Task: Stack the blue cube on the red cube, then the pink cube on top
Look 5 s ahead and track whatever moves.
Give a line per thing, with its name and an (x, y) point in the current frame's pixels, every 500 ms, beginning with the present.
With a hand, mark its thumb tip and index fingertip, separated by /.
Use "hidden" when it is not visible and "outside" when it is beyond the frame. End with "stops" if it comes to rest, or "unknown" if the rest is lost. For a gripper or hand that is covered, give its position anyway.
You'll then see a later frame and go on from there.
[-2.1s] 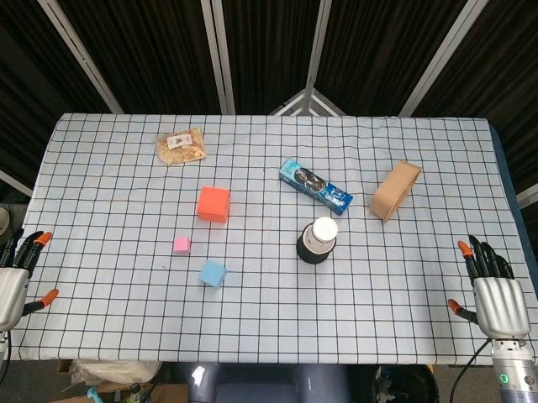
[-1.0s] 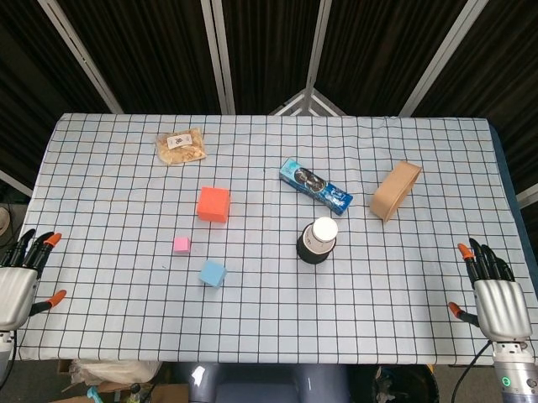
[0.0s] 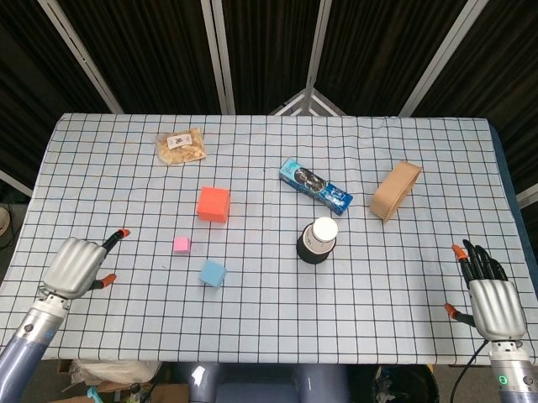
blue cube: (213, 274) (213, 274) (213, 274) (213, 274) (213, 274) (213, 274) (213, 274) (215, 275) (207, 248) (198, 208) (202, 195)
left robot hand: (114, 276)/(129, 232) (161, 281)/(178, 242) (198, 289)/(215, 255) (205, 290)/(223, 258) (203, 288)/(221, 257) (207, 285)/(223, 260) (208, 284)/(223, 261) (208, 284)/(223, 261) (201, 259)/(212, 233) (194, 220)/(201, 191) (198, 208)/(206, 178)

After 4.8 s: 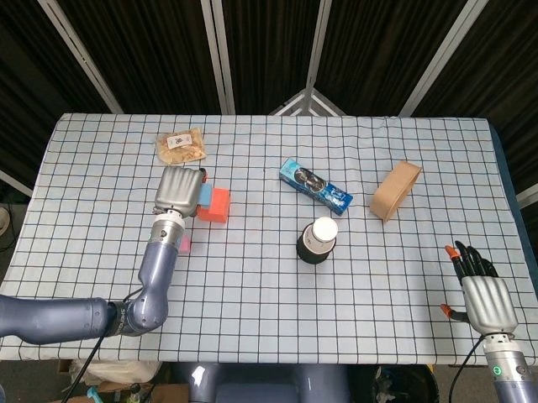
left robot hand: (197, 207)/(204, 178) (200, 208)/(208, 179) (201, 208)/(208, 180) (207, 209)/(214, 181) (206, 209)/(213, 181) (207, 210)/(214, 182) (207, 211)/(215, 182) (207, 211)/(214, 182) (209, 212)/(217, 177) (208, 208)/(216, 171) (169, 235)/(180, 198)

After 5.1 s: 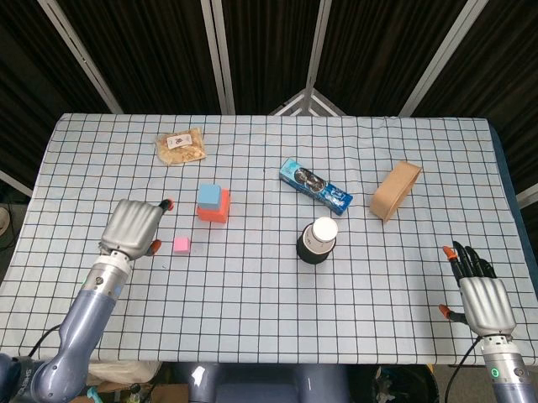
pink cube: (182, 245) (182, 245) (182, 245) (182, 245) (182, 245) (182, 245) (182, 245) (182, 245) (182, 242) (188, 229) (201, 206)
left robot hand: (159, 243)/(171, 205) (148, 255)/(157, 222) (157, 261)/(165, 231) (167, 258)/(175, 231) (171, 254)/(179, 230) (174, 254)/(182, 231) (176, 254)/(182, 232) (176, 253)/(182, 233) (176, 250)/(182, 231) (181, 237)/(187, 217) (195, 215)/(200, 194)

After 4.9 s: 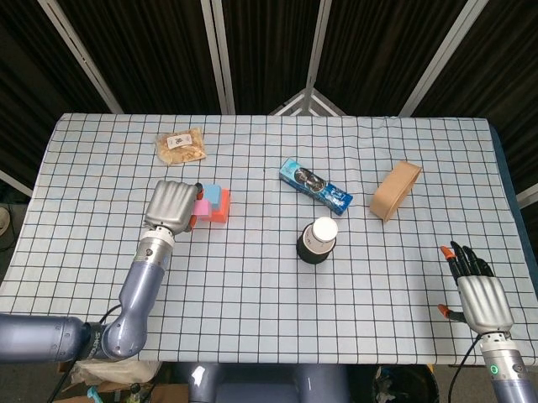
pink cube: (201, 209) (202, 196) (201, 187) (200, 186) (205, 189) stops
left robot hand: (194, 217)/(200, 196) (196, 204)/(201, 183) (196, 195)/(200, 174) (195, 195)/(201, 173) (200, 197)/(205, 176) (198, 198)/(204, 178) (199, 198)/(205, 177) (201, 198)/(209, 172) (199, 196)/(208, 168) (179, 202)/(189, 173) (122, 244)/(132, 200)

